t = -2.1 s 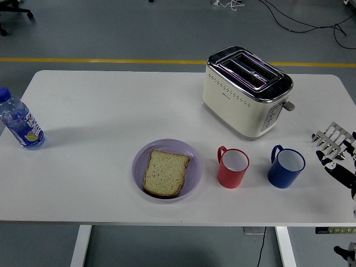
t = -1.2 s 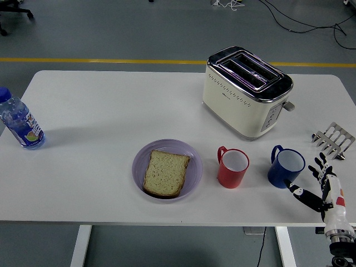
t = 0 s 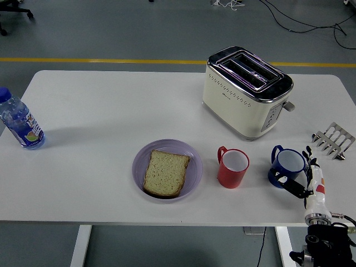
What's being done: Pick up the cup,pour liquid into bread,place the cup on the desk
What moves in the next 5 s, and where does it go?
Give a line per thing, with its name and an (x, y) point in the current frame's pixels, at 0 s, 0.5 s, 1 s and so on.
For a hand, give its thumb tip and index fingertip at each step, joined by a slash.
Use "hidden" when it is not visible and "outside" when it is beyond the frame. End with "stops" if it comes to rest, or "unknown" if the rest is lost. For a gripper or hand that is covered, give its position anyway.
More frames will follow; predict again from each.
blue mug: (286, 167) (287, 167) (288, 166) (290, 165) (295, 162) (306, 151) (295, 133) (274, 121) (234, 115) (200, 116) (192, 116)
five-fingered robot hand: (271, 170)/(308, 147) (270, 169)/(305, 147) (271, 166)/(305, 146) (275, 165)/(304, 150) (281, 160)/(307, 152) (291, 150)/(318, 140) (279, 137)/(306, 119) (258, 131)/(281, 100) (222, 130)/(236, 95) (196, 136)/(196, 96) (193, 132)/(181, 98)

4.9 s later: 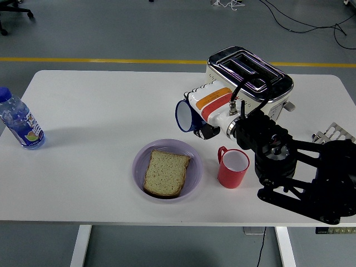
blue mug: (195, 116) (182, 115) (187, 130) (186, 124) (211, 104) (272, 77) (300, 98) (305, 126) (296, 149) (291, 160) (289, 164)
five-fingered robot hand: (195, 132)/(184, 97) (186, 131)/(166, 103) (192, 144)/(170, 122) (188, 140)/(170, 111) (205, 119)/(205, 84) (254, 83)/(281, 59) (281, 102)/(312, 83) (287, 131)/(317, 114) (280, 153)/(306, 137) (275, 164)/(299, 148) (273, 168)/(296, 152)

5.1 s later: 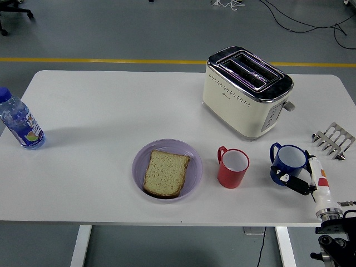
five-fingered robot hand: (273, 168)/(296, 152) (273, 170)/(295, 154) (273, 171)/(295, 155) (274, 172)/(296, 155) (274, 171)/(295, 149) (275, 170)/(300, 142) (274, 171)/(300, 143) (273, 171)/(299, 141) (275, 170)/(301, 134) (277, 154)/(307, 116) (289, 128)/(315, 97)

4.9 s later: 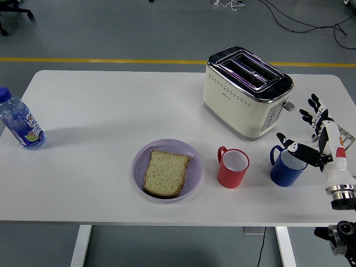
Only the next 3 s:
five-fingered robot hand: (279, 135)/(313, 96) (332, 103)/(322, 103) (333, 136)/(328, 124) (332, 137)/(327, 125) (334, 136)/(329, 123) stops

